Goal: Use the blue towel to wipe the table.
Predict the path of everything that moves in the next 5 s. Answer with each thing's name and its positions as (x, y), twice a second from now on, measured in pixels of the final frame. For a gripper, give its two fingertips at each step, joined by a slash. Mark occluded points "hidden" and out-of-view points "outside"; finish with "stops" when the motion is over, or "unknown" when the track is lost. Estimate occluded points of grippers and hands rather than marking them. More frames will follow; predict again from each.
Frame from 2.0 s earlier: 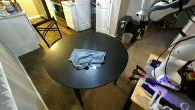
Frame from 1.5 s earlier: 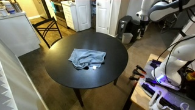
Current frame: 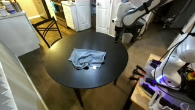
blue towel: (87, 58) (87, 58) (87, 58) (87, 58) (87, 58) (87, 58) (87, 58) (88, 57) (90, 54) (91, 53) (91, 53)
gripper: (117, 38)/(116, 43) (111, 47)/(111, 51) (111, 48)/(110, 52) (106, 49)/(105, 53) (95, 54)/(95, 59) (89, 56)/(89, 61) (85, 58)/(86, 63) (85, 57)/(86, 62) (88, 54)/(88, 58) (95, 48)/(93, 51) (98, 47)/(96, 50)

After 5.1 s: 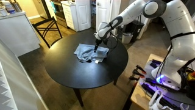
blue towel: (91, 53) (91, 53) (91, 53) (92, 51) (94, 50) (95, 49) (96, 49) (96, 49) (94, 50) (89, 53) (83, 60)
gripper: (96, 49)/(95, 52) (93, 55)/(92, 59) (94, 54)/(94, 58) (96, 51)/(96, 55) (100, 48)/(99, 51) (103, 45)/(102, 48) (105, 45)/(104, 50) (106, 45)/(105, 49) (103, 49)/(102, 51) (97, 54)/(97, 54) (92, 60)/(92, 61)

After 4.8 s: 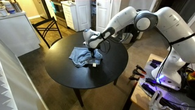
blue towel: (85, 57) (80, 65) (77, 70) (78, 68) (85, 60) (91, 53) (97, 47) (98, 45) (96, 45) (90, 51) (81, 63)
gripper: (94, 57)/(94, 58) (90, 63)/(90, 64) (88, 67)/(88, 68) (89, 62)/(90, 63) (95, 53)/(95, 54) (102, 48)/(101, 48) (105, 46)/(105, 46) (106, 45)/(105, 45) (104, 46)/(104, 46) (96, 53)/(96, 53) (88, 64)/(88, 65)

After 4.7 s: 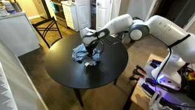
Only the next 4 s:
blue towel: (86, 55) (77, 70) (76, 70) (79, 64) (85, 54) (88, 52) (88, 54) stops
gripper: (92, 57)/(92, 58) (85, 71)/(85, 72) (86, 73)/(86, 74) (89, 60)/(88, 61) (94, 48)/(94, 48) (97, 47)/(96, 47) (94, 50)/(93, 51) (93, 48)/(92, 51) (93, 47)/(92, 50)

